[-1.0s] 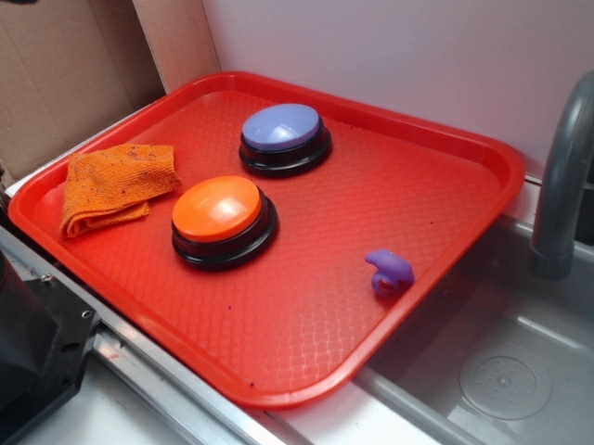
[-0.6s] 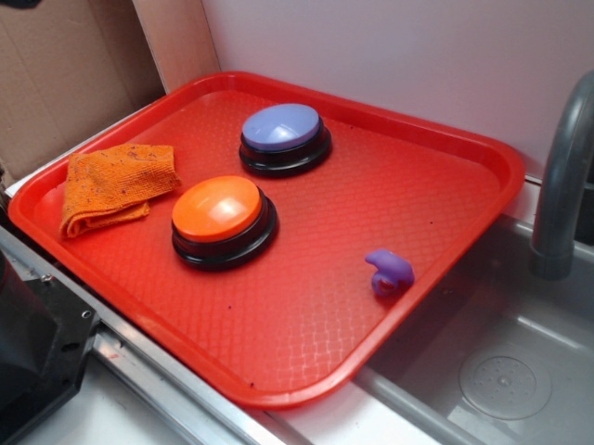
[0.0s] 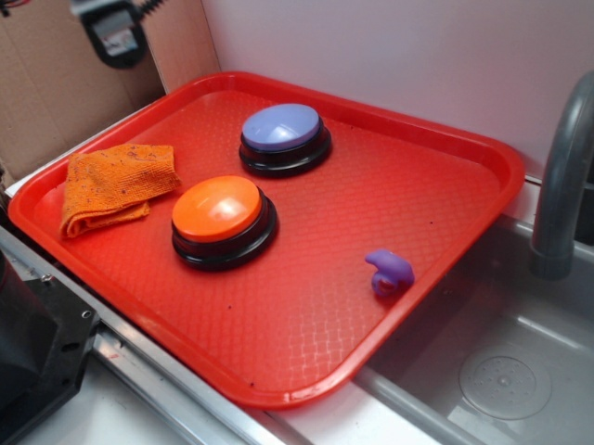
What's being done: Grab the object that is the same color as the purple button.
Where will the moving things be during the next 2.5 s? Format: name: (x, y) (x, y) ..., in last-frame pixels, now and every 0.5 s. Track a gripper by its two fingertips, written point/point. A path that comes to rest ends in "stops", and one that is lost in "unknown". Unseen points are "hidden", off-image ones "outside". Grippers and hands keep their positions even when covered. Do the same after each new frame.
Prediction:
small purple toy: (390, 272) (390, 272) (391, 270) (396, 265) (406, 260) (387, 257)
robot's right gripper: (131, 16)/(146, 58) (291, 83)/(281, 148) (389, 186)/(359, 251) (444, 255)/(403, 315) (445, 262)/(416, 308) (402, 243)/(391, 282)

